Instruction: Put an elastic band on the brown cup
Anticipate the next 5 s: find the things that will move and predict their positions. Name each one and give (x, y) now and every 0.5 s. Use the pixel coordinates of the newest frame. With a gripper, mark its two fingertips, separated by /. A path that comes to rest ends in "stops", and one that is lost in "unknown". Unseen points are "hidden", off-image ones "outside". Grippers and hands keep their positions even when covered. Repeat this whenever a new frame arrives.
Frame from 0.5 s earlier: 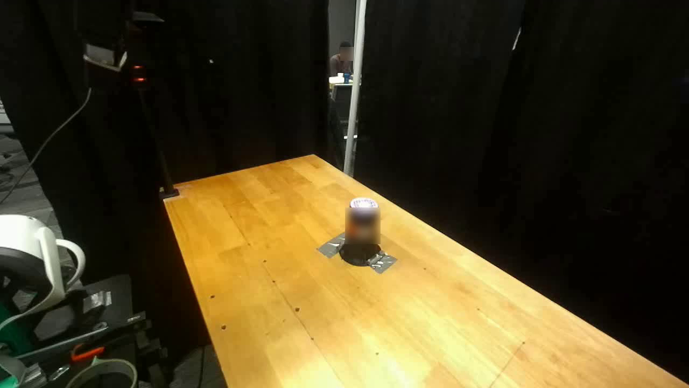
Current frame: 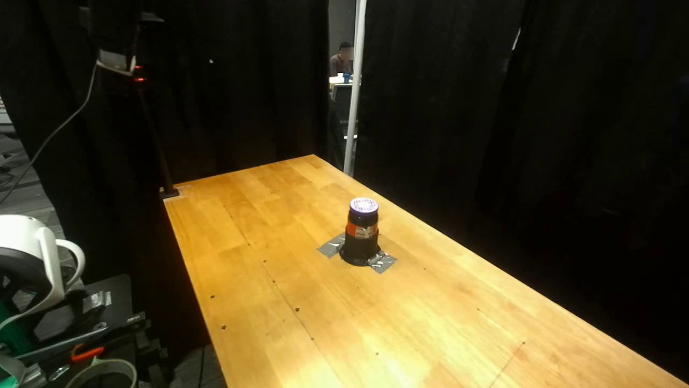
thin elastic band: hidden hidden (334, 174) (366, 183) (372, 194) (367, 203) (356, 212) (343, 219) (347, 221) stops
gripper: (118, 93)/(124, 75) (272, 166)/(246, 143) (355, 198)/(322, 177) (386, 205)/(355, 186) (387, 213)/(358, 194) (381, 221)/(354, 203) (369, 229)/(342, 212) (352, 242)/(324, 224) (354, 243)/(333, 232) (346, 235)/(342, 233) (362, 239)/(357, 236)

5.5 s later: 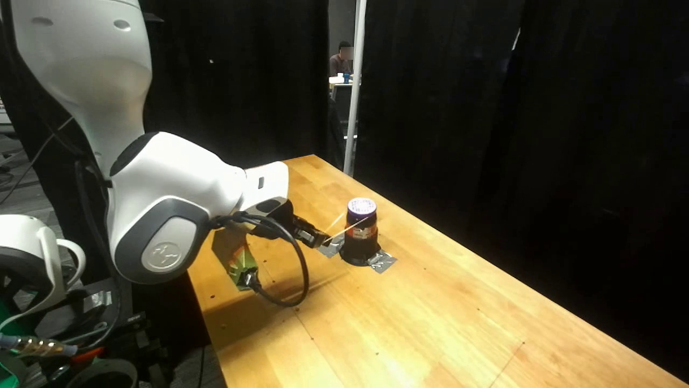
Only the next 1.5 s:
thin elastic band: (349, 225) (354, 224) (359, 224) (363, 223)
gripper: (328, 241)/(324, 239) (321, 222)/(319, 221) (326, 240)/(317, 235) (318, 274)/(294, 257)

